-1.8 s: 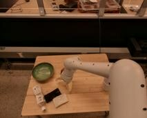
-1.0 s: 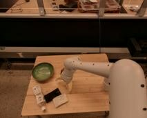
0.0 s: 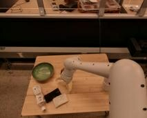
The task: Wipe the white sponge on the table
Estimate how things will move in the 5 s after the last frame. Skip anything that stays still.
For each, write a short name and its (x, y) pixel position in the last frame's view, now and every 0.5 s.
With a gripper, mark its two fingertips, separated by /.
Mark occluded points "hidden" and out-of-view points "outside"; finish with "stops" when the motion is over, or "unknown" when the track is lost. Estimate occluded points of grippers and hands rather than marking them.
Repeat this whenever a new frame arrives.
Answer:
white sponge: (61, 101) (61, 101) (61, 101) (61, 101) (60, 101) (60, 101) (59, 102) (62, 100) (69, 98) (73, 97) (77, 97)
robot's right gripper: (67, 89)/(56, 80) (68, 90)/(57, 80) (70, 95)/(60, 83) (72, 101)/(63, 87) (70, 104)/(62, 90) (68, 104)/(62, 92) (64, 99)/(62, 95) (66, 96)/(65, 94) (74, 92)/(73, 90) (77, 92)/(76, 90) (82, 92)/(81, 90)

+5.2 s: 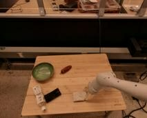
white sponge: (80, 96) (83, 93) (81, 88) (76, 85) (71, 87) (70, 95) (73, 101) (77, 99) (82, 95) (80, 90) (76, 85)
robot's right gripper: (84, 92)/(84, 90) (87, 89)/(87, 87) (86, 85)/(85, 83) (80, 82)/(80, 80) (74, 84)/(74, 82) (74, 90)/(73, 88) (76, 95)/(75, 93) (83, 96)/(82, 94) (88, 90)/(87, 88) (85, 84)/(85, 82) (80, 81)/(79, 80)

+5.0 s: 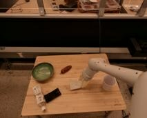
white sponge: (76, 85) (71, 90) (71, 95) (76, 100) (83, 99) (84, 92) (80, 87) (72, 89) (69, 95) (72, 105) (84, 101)
robot's right gripper: (80, 81)/(79, 80) (73, 83)/(72, 82) (72, 91)/(71, 90) (78, 97)/(77, 95) (89, 94)/(88, 92) (89, 88)/(88, 86) (84, 82)/(84, 80) (76, 84)/(76, 82) (72, 89)/(71, 88) (76, 99)/(75, 97) (88, 96)/(88, 94)

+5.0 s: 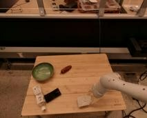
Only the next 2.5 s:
white sponge: (84, 101) (84, 93) (76, 88) (69, 91) (66, 98) (74, 102)
robot's right gripper: (88, 96)/(88, 94) (88, 89)/(88, 87) (81, 82)/(81, 81) (73, 85)/(72, 83) (70, 92)/(69, 90) (78, 95)/(77, 94)

